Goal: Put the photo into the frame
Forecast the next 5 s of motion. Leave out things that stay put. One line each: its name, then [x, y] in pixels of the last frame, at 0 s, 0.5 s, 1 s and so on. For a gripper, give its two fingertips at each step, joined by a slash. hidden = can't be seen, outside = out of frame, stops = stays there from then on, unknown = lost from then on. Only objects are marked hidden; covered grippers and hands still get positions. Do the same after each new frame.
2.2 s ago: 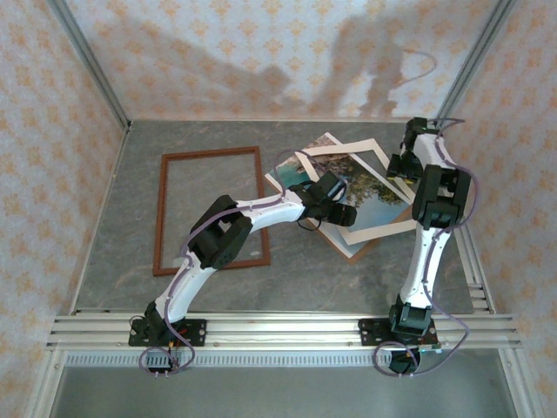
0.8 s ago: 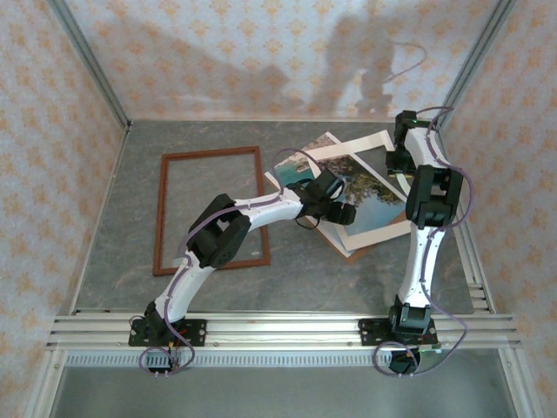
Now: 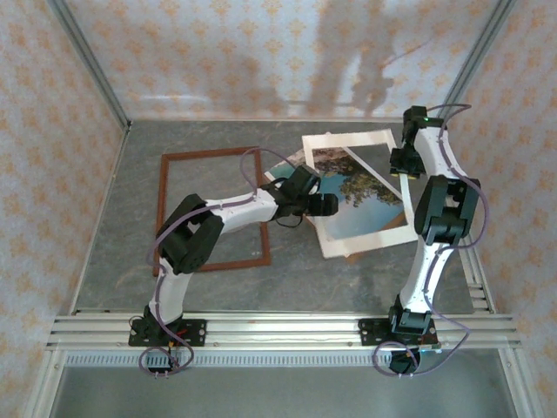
cream mat board: [359, 189] [364, 191] [364, 191] [361, 190] [358, 190] [352, 190] [347, 191] stops
robot's left gripper: [311, 206]/[334, 205] [308, 206]/[329, 205] [306, 206]/[327, 206] [308, 207]/[329, 208] [308, 207]/[329, 208] [308, 207]/[329, 208] [306, 206]/[327, 208] [298, 194]/[319, 195] [298, 199]/[318, 199] stops
robot's right gripper: [397, 175]/[408, 177] [395, 178]/[408, 181] [399, 182]/[417, 191] [398, 184]/[409, 190] [396, 185]/[402, 190] [388, 181]/[394, 186] [388, 185]/[397, 192] [383, 186]/[393, 193] [381, 186]/[390, 193] [380, 184]/[388, 190] [384, 184]/[386, 185]

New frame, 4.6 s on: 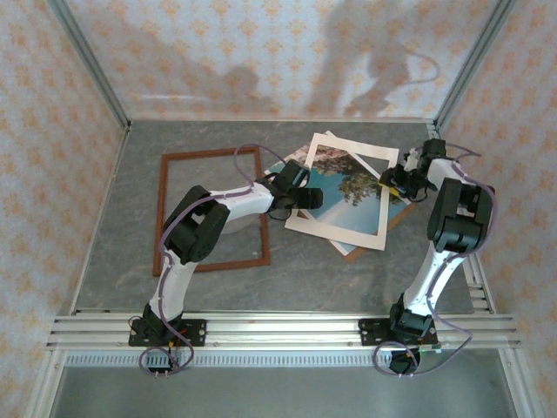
cream mat board: [346, 190] [346, 188] [347, 181] [352, 163] [353, 160] [355, 159] [356, 158] [330, 148] [281, 130] [246, 154] [237, 196]
coastal landscape photo: [339, 191] [339, 191] [339, 191] [339, 191] [339, 191] [343, 191] [348, 191] stops
brown wooden picture frame: [211, 209] [211, 209] [211, 209] [211, 209] [211, 209] [216, 210] [221, 212] stops
robot's left gripper: [298, 199]/[318, 199] [298, 199]/[318, 199] [296, 199]/[317, 200] [242, 179]/[265, 175] [251, 188]/[272, 186] [260, 190]/[277, 188] [264, 191]/[280, 189] [266, 194]/[284, 192] [185, 174]/[206, 163] [141, 169]/[162, 149] [161, 173]/[180, 156]
robot's right gripper: [380, 183]/[388, 189] [385, 184]/[386, 184] [391, 178]/[391, 178] [392, 149]/[392, 150] [389, 144]/[389, 144] [389, 146]/[389, 146] [389, 146]/[389, 146] [383, 125]/[383, 125] [312, 113]/[312, 113] [282, 157]/[282, 157] [281, 184]/[281, 184]

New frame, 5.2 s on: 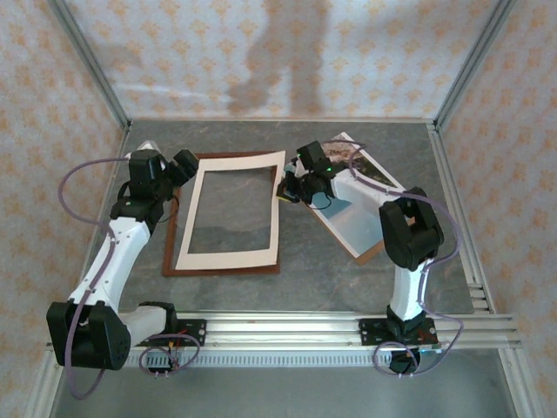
coastal landscape photo: [350, 191] [350, 191] [350, 191] [350, 191] [350, 191] [350, 191] [350, 194] [348, 200] stops
brown backing board: [351, 196] [351, 196] [351, 196] [351, 196] [351, 196] [351, 196] [351, 199] [351, 205] stops
robot's left gripper: [170, 174]/[189, 157] [178, 175]/[197, 160] [181, 176]/[201, 161] [184, 177]/[204, 163] [185, 177]/[205, 163] [226, 188]/[248, 179] [268, 198]/[290, 195] [289, 201]/[312, 200] [295, 200]/[318, 200] stops
robot's right gripper: [278, 195]/[278, 195] [274, 198]/[274, 198] [269, 191]/[270, 191] [264, 195]/[265, 195] [265, 192]/[275, 195] [323, 173]/[346, 181] [352, 211]/[376, 223] [333, 223]/[351, 237] [368, 169]/[389, 185] [361, 156]/[380, 169] [355, 163]/[374, 172]

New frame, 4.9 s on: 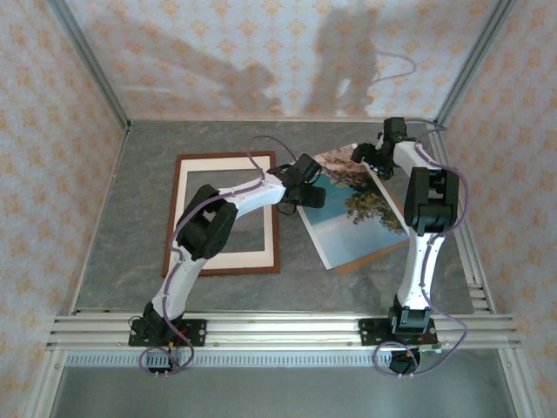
coastal landscape photo: [347, 203] [345, 211] [341, 211] [338, 211] [336, 199] [334, 188] [331, 179] [328, 172] [324, 175] [320, 177] [315, 176]
robot's left gripper: [296, 196]/[318, 199] [297, 195]/[319, 198] [298, 194]/[320, 197] [298, 194]/[320, 197] [294, 196]/[316, 199] [278, 184]/[300, 180] [280, 190]/[302, 200] [304, 218]/[313, 247] [310, 216]/[314, 232] [310, 217]/[311, 220] [303, 207]/[303, 207]
robot's right gripper: [355, 160]/[373, 170] [359, 175]/[378, 183] [356, 178]/[373, 187] [350, 179]/[362, 187] [354, 172]/[362, 178] [357, 158]/[364, 165] [360, 147]/[366, 156] [355, 146]/[361, 154] [351, 146]/[357, 154] [349, 149]/[355, 157] [347, 142]/[361, 157]

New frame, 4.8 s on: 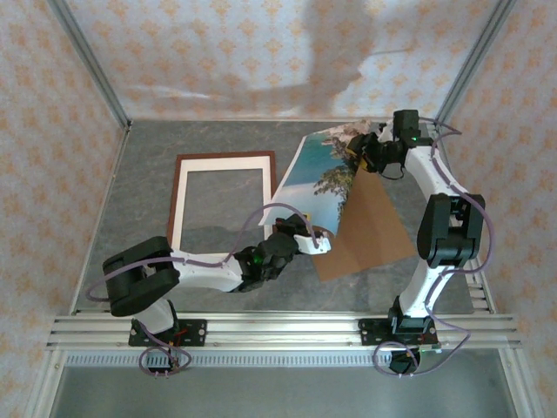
coastal landscape photo: [318, 179] [311, 171] [295, 160] [280, 156] [277, 161] [273, 165] [241, 165] [210, 192] [188, 196] [182, 200] [201, 204]
robot's left gripper: [309, 215]/[309, 215] [285, 175]/[285, 175] [248, 145]/[248, 145] [240, 147]/[240, 147] [238, 146]/[238, 146] [228, 126]/[243, 142] [132, 97]/[181, 103] [108, 108]/[161, 104] [89, 112]/[144, 103] [106, 116]/[158, 109] [124, 120]/[174, 116]
robot's right gripper: [347, 150]/[355, 160] [362, 123]/[381, 135] [359, 130]/[383, 124] [313, 161]/[330, 140] [307, 161]/[310, 153] [304, 161]/[304, 161] [261, 161]/[261, 161] [226, 166]/[226, 166] [195, 151]/[195, 151] [230, 187]/[230, 187] [253, 198]/[253, 198]

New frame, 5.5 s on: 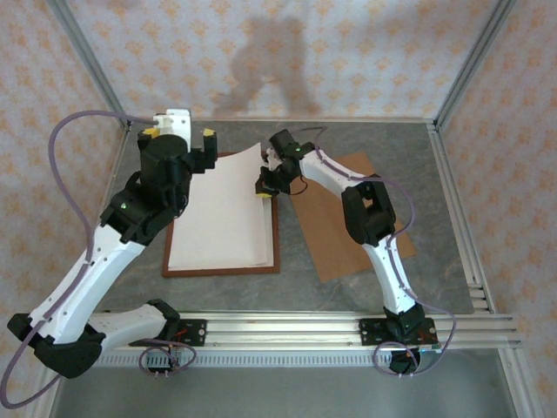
robot's left gripper: [158, 131]/[203, 132] [177, 143]/[218, 145] [183, 147]/[223, 150] [188, 156]/[227, 158] [219, 179]/[252, 179] [248, 178]/[276, 179] [262, 170]/[289, 171] [264, 177]/[289, 177] [265, 179]/[290, 178] [265, 175]/[291, 174] [298, 215]/[323, 215]
robot's right gripper: [257, 195]/[257, 195] [257, 196]/[257, 196] [251, 195]/[262, 198] [261, 189]/[276, 193] [304, 179]/[321, 184] [307, 191]/[325, 196] [310, 193]/[327, 197] [314, 190]/[332, 194] [316, 192]/[333, 196] [344, 190]/[368, 198] [368, 172]/[394, 182]

